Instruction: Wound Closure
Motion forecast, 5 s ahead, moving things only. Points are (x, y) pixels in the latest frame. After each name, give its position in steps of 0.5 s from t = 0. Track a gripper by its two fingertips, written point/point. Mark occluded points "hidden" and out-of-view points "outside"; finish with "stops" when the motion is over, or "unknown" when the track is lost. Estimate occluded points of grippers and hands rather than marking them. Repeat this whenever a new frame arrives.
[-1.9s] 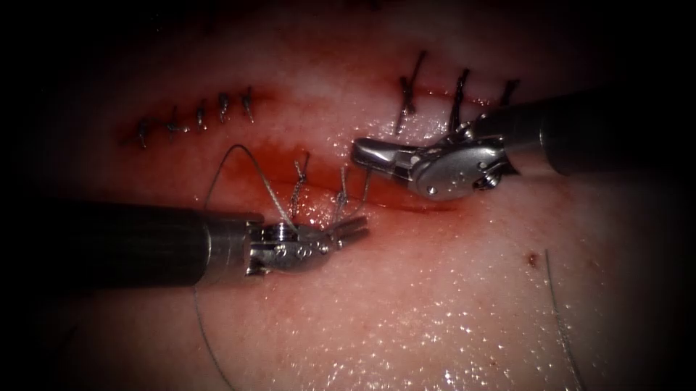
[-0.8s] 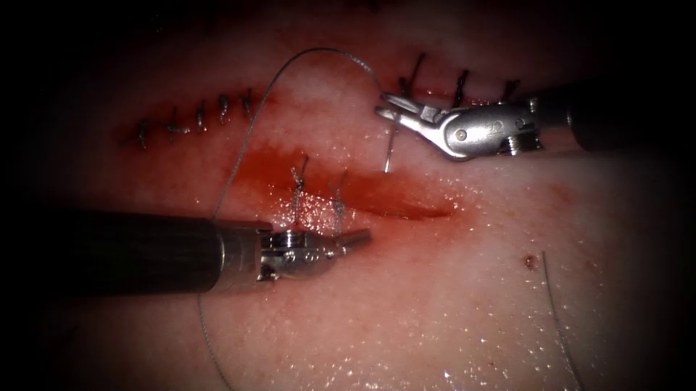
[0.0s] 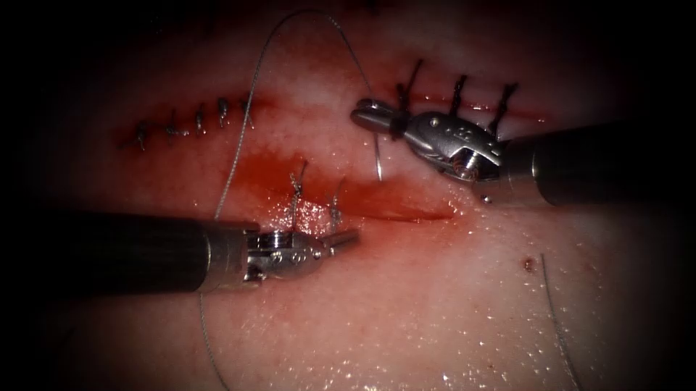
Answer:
curved suture needle: (375, 133) (378, 141) (383, 169) (376, 197) (382, 203) (385, 206) (384, 207) (382, 208) (370, 261) (366, 233) (367, 214)
grey suture thread: (244, 150) (246, 152) (258, 154) (265, 169) (267, 168) (271, 167) (276, 175) (282, 185) (278, 206) (277, 229) (289, 223)
left gripper: (357, 231)/(358, 241) (356, 232)/(358, 242) (358, 232)/(359, 242) (352, 235)/(354, 245) (361, 206)/(362, 257) (384, 203)/(383, 260) (385, 212)/(383, 252) (379, 223)/(377, 242) (365, 278)/(361, 292) (357, 267)/(355, 285) (365, 255)/(365, 274)
right gripper: (358, 103)/(352, 116) (362, 118)/(357, 130) (372, 129)/(365, 140) (362, 161)/(356, 172) (387, 139)/(381, 161) (420, 124)/(414, 147) (425, 131)/(422, 159) (424, 140)/(423, 178) (411, 164)/(413, 199) (407, 184)/(411, 210) (398, 182)/(401, 206)

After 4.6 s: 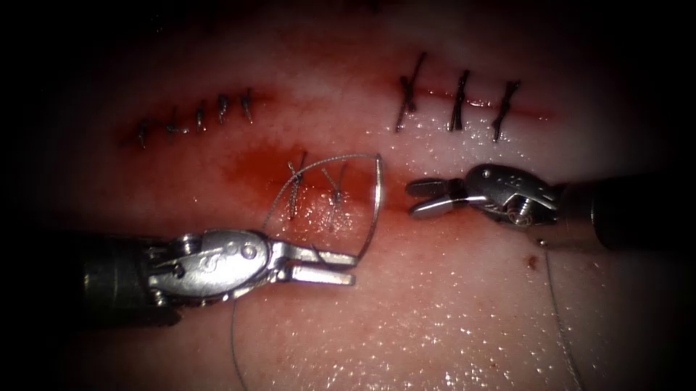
curved suture needle: (365, 223) (368, 212) (370, 201) (372, 190) (388, 188) (405, 187) (420, 203) (410, 196) (393, 181) (386, 186) (378, 191)
grey suture thread: (277, 234) (292, 221) (306, 208) (321, 195) (324, 191) (327, 187) (329, 194) (328, 198) (321, 207) (318, 212) (315, 215)
left gripper: (356, 261)/(355, 280) (367, 254)/(368, 272) (378, 248)/(381, 264) (389, 241)/(395, 256) (368, 222)/(387, 273) (347, 202)/(380, 290) (375, 205)/(375, 214) (377, 194)/(376, 201) (378, 203)/(374, 211) (375, 202)/(371, 210) (370, 201)/(365, 209)
right gripper: (407, 188)/(411, 212) (395, 181)/(398, 205) (384, 174)/(386, 198) (373, 167)/(373, 191) (379, 160)/(377, 177) (385, 152)/(382, 163) (396, 151)/(393, 166) (393, 140)/(390, 155) (380, 128)/(375, 145) (373, 141)/(368, 157) (367, 154)/(362, 169)

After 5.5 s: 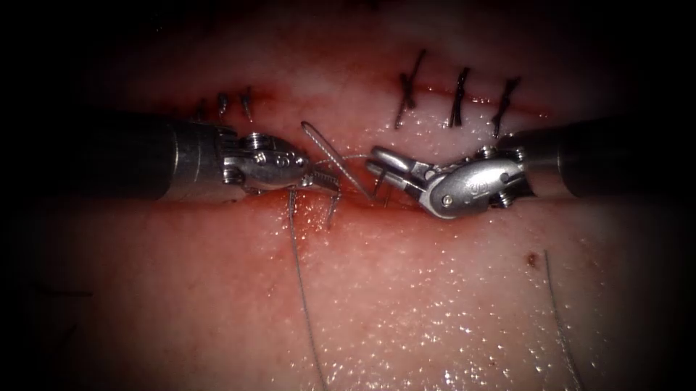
curved suture needle: (382, 188) (376, 190) (387, 186) (384, 187) (384, 182) (382, 179) (378, 180) (378, 186) (374, 194) (364, 203) (357, 222)
grey suture thread: (316, 212) (316, 212) (321, 206) (320, 203) (320, 200) (319, 196) (318, 193) (318, 192) (315, 194) (308, 198) (308, 202)
left gripper: (339, 181)/(337, 192) (356, 252)/(356, 263) (377, 269)/(377, 280) (370, 262)/(370, 272) (372, 267)/(372, 277) (372, 268)/(372, 278) (369, 269)/(369, 278) (368, 271)/(367, 280) (366, 273)/(365, 283) (359, 276)/(358, 286) (349, 279)/(348, 289)
right gripper: (373, 151)/(367, 164) (365, 160)/(359, 174) (378, 150)/(372, 164) (375, 144)/(368, 159) (374, 143)/(368, 156) (372, 136)/(365, 149) (365, 137)/(359, 150) (365, 143)/(360, 155) (360, 151)/(356, 162) (348, 161)/(344, 172) (341, 185)/(337, 195)

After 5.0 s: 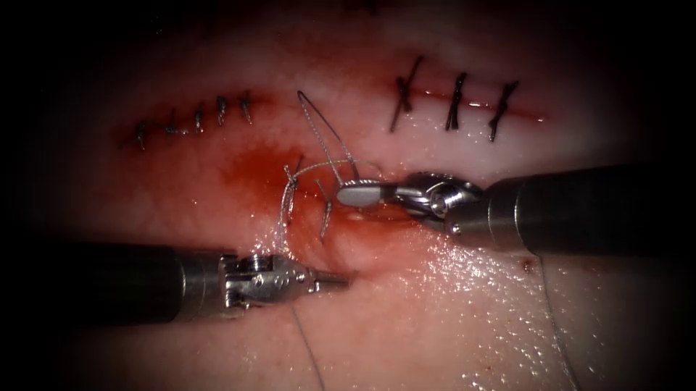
curved suture needle: (357, 222) (350, 241) (362, 227) (375, 214) (387, 200) (376, 220) (365, 241) (352, 307) (344, 334) (333, 350) (290, 315)
grey suture thread: (308, 202) (306, 210) (313, 206) (321, 202) (328, 198) (326, 206) (324, 214) (321, 227) (320, 235) (318, 245) (318, 239)
left gripper: (349, 279)/(348, 289) (340, 276)/(339, 286) (354, 262)/(353, 274) (367, 249)/(366, 262) (381, 236)/(380, 250) (374, 255)/(371, 269) (367, 275)/(362, 289) (348, 327)/(342, 343) (332, 361)/(324, 373) (315, 390)/(308, 390) (272, 366)/(271, 389)
right gripper: (341, 185)/(337, 195) (338, 204)/(334, 217) (363, 193)/(362, 210) (388, 181)/(390, 203) (413, 169)/(418, 195) (408, 186)/(414, 223) (403, 202)/(411, 251) (400, 209)/(410, 258) (380, 219)/(390, 272) (350, 225)/(355, 277) (363, 231)/(363, 240)

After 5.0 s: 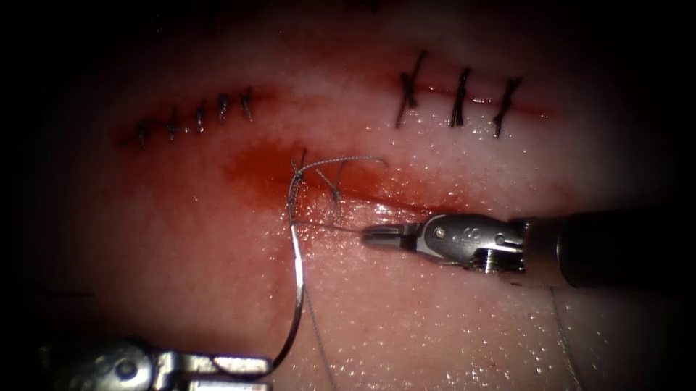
curved suture needle: (290, 315) (221, 261) (197, 252) (169, 215) (155, 195) (160, 185) (161, 182) (156, 195) (148, 190) (157, 189) (159, 189)
grey suture thread: (318, 239) (308, 241) (299, 274) (303, 201) (302, 202) (304, 208) (304, 235) (302, 259) (310, 248) stops
left gripper: (272, 366)/(271, 389) (217, 315)/(219, 335) (195, 304)/(197, 323) (165, 277)/(166, 296) (152, 256)/(154, 274) (160, 242)/(161, 259) (163, 233)/(166, 249) (162, 247)/(165, 262) (153, 244)/(155, 260) (162, 242)/(165, 257) (164, 242)/(166, 257)
right gripper: (363, 231)/(363, 240) (360, 292)/(360, 303) (285, 382)/(287, 390) (322, 288)/(333, 351) (354, 234)/(360, 285) (353, 226)/(353, 256) (329, 290)/(329, 301) (273, 351)/(275, 372) (347, 249)/(353, 313) (350, 215)/(350, 259) (356, 241)/(356, 251)

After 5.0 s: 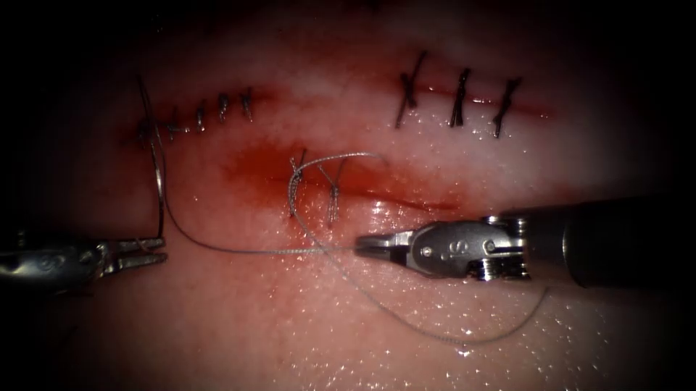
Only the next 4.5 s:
grey suture thread: (313, 244) (291, 267) (280, 272) (279, 275) (278, 279) (277, 283) (276, 286) (274, 289) stops
right gripper: (356, 241)/(356, 251) (293, 365)/(294, 377) (318, 282)/(332, 344) (329, 284)/(339, 328) (341, 286)/(346, 311) (345, 296)/(346, 305) (319, 339)/(321, 344) (293, 382)/(295, 383) (321, 321)/(327, 346) (361, 232)/(373, 290)

